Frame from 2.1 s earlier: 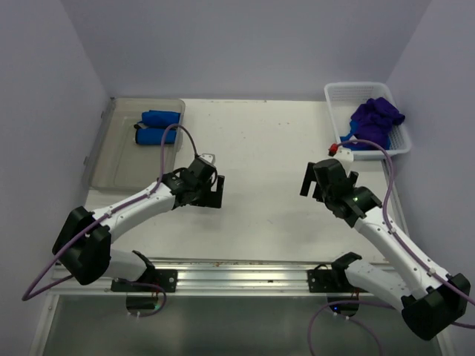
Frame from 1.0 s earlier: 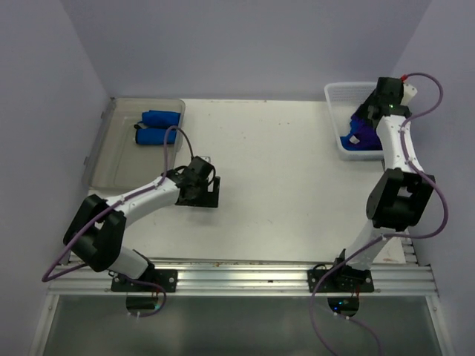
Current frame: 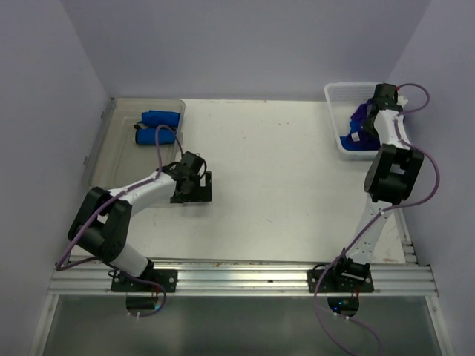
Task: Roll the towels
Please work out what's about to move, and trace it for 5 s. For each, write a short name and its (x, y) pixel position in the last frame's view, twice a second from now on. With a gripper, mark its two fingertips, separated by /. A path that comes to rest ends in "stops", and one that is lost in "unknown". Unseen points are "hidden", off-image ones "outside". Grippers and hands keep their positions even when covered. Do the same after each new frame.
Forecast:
purple towel: (373, 125) (369, 122) (350, 116) (278, 171) (261, 208) (262, 210) (260, 208) (255, 204) (252, 167) (261, 133) (254, 194)
robot's left gripper: (184, 201)/(208, 200) (184, 201)/(208, 199) (182, 199)/(206, 198) (166, 194)/(189, 189) (172, 182)/(196, 176) (229, 201)/(250, 205) (254, 227)/(254, 227) (237, 199)/(237, 199) (212, 150)/(212, 150) (172, 147)/(196, 146) (182, 190)/(201, 189)
robot's right gripper: (371, 134)/(371, 134) (390, 104)/(391, 104) (357, 79)/(357, 79) (277, 136)/(277, 136) (254, 200)/(269, 198) (286, 201)/(302, 204) (285, 204)/(303, 208) (279, 197)/(287, 200) (298, 133)/(298, 133) (331, 158)/(343, 163) (308, 201)/(317, 206)

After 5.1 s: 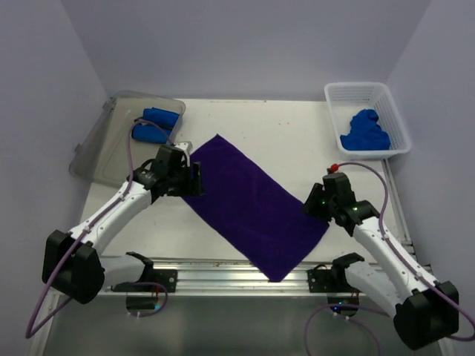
purple towel: (252, 207) (252, 205) (253, 191) (252, 187) (251, 187) (250, 189) (249, 191) (251, 181) (252, 169) (252, 162) (252, 163)
robot's left gripper: (186, 192)/(203, 191) (195, 197)/(209, 197) (179, 194)/(198, 192) (169, 195)/(183, 191) (179, 184)/(180, 184) (174, 199)/(174, 199) (175, 202)/(175, 202) (176, 203)/(176, 203) (173, 150)/(173, 150) (144, 113)/(144, 113) (141, 124)/(141, 124)
robot's right gripper: (301, 209)/(308, 212) (292, 213)/(300, 216) (299, 173)/(307, 176) (299, 188)/(308, 190) (303, 200)/(314, 203) (307, 230)/(317, 236) (305, 229)/(314, 235) (309, 229)/(309, 229) (325, 158)/(325, 158) (358, 131)/(358, 131) (364, 147)/(364, 147)

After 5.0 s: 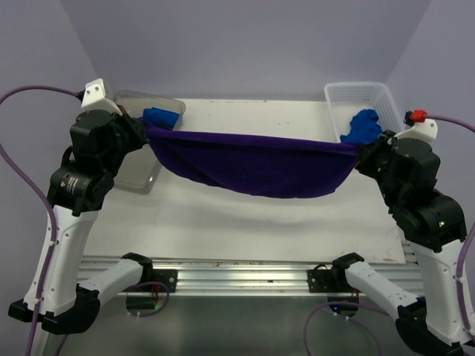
purple towel: (251, 162) (266, 171) (254, 211) (252, 209) (250, 206) (250, 210) (250, 212) stops
robot's left gripper: (141, 123)/(141, 123) (131, 137)/(131, 137) (155, 161)/(155, 161) (179, 176)/(179, 176) (175, 180)/(175, 180) (175, 199)/(175, 199) (175, 207)/(175, 207) (173, 213)/(173, 213) (173, 219)/(173, 219) (170, 225)/(180, 218) (165, 201)/(176, 194)
robot's right gripper: (363, 146)/(363, 146) (403, 170)/(403, 170) (357, 182)/(357, 182) (325, 174)/(325, 174) (324, 183)/(324, 183) (324, 206)/(324, 206) (325, 214)/(325, 214) (328, 219)/(328, 219) (330, 219)/(330, 219) (325, 219)/(334, 225) (325, 207)/(330, 210)

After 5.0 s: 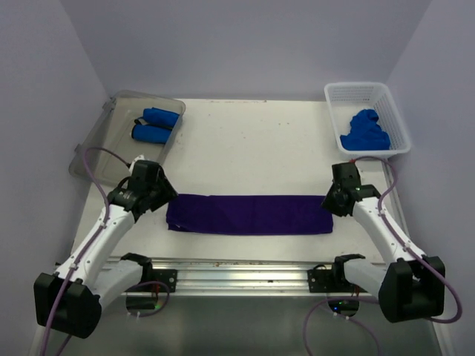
purple towel: (250, 214) (250, 213) (250, 212) (250, 212) (251, 212) (253, 211) (259, 209) (257, 206) (242, 207) (237, 208) (234, 209)
robot's left gripper: (165, 201)/(176, 194) (186, 202)/(195, 198) (179, 198)/(189, 194) (187, 204)/(188, 204) (184, 225)/(184, 225) (182, 222)/(182, 222) (194, 219)/(194, 219) (203, 219)/(203, 219) (188, 214)/(188, 214) (188, 218)/(188, 218) (193, 215)/(193, 215)
robot's right gripper: (325, 207)/(330, 210) (320, 207)/(322, 208) (324, 201)/(333, 205) (324, 207)/(334, 212) (324, 206)/(335, 211) (325, 209)/(335, 214) (333, 204)/(333, 204) (312, 180)/(312, 180) (258, 186)/(258, 186) (221, 195)/(221, 195) (207, 200)/(207, 200)

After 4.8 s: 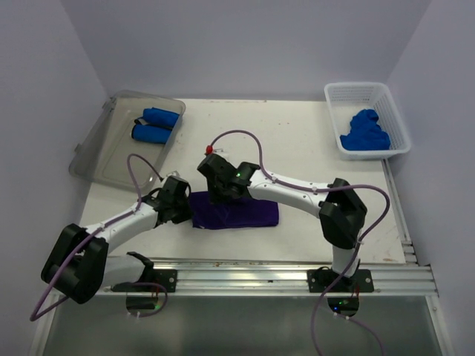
purple towel: (235, 209) (233, 209) (232, 209) (232, 209) (232, 209) (230, 207) (227, 208) stops
robot's left gripper: (192, 216)/(192, 216) (193, 215)/(193, 215) (186, 218)/(186, 218) (191, 208)/(199, 206) (199, 207)/(204, 205) (199, 197)/(199, 197) (193, 202)/(193, 202) (189, 205)/(189, 205) (187, 195)/(191, 193) (196, 217)/(196, 217) (196, 208)/(196, 208)
robot's right gripper: (213, 200)/(213, 200) (203, 202)/(203, 202) (206, 198)/(215, 196) (245, 201)/(251, 200) (245, 201)/(251, 201) (247, 202)/(253, 202) (247, 194)/(253, 194) (250, 194)/(255, 194) (248, 191)/(253, 191) (255, 209)/(261, 209) (256, 198)/(261, 198)

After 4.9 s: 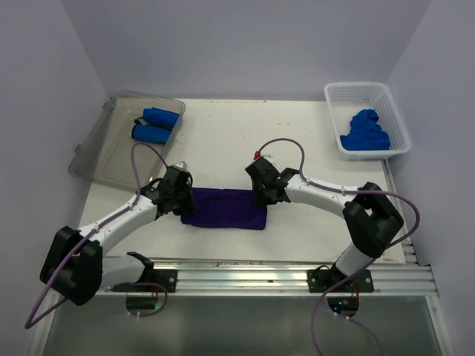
purple towel: (224, 208) (231, 209) (233, 214) (233, 216) (233, 216) (236, 209) stops
robot's left gripper: (195, 209)/(195, 209) (199, 217)/(199, 217) (213, 194)/(213, 194) (215, 176)/(215, 176) (212, 203)/(212, 203) (219, 194)/(219, 194) (225, 210)/(225, 210) (220, 240)/(220, 240) (212, 239)/(221, 238) (216, 247)/(221, 246) (219, 247)/(219, 247)
robot's right gripper: (257, 202)/(263, 201) (260, 199)/(265, 199) (250, 241)/(254, 240) (247, 223)/(252, 222) (242, 205)/(245, 204) (249, 199)/(251, 199) (255, 211)/(257, 211) (260, 234)/(261, 234) (253, 234)/(262, 233) (252, 242)/(261, 241) (254, 242)/(256, 242)

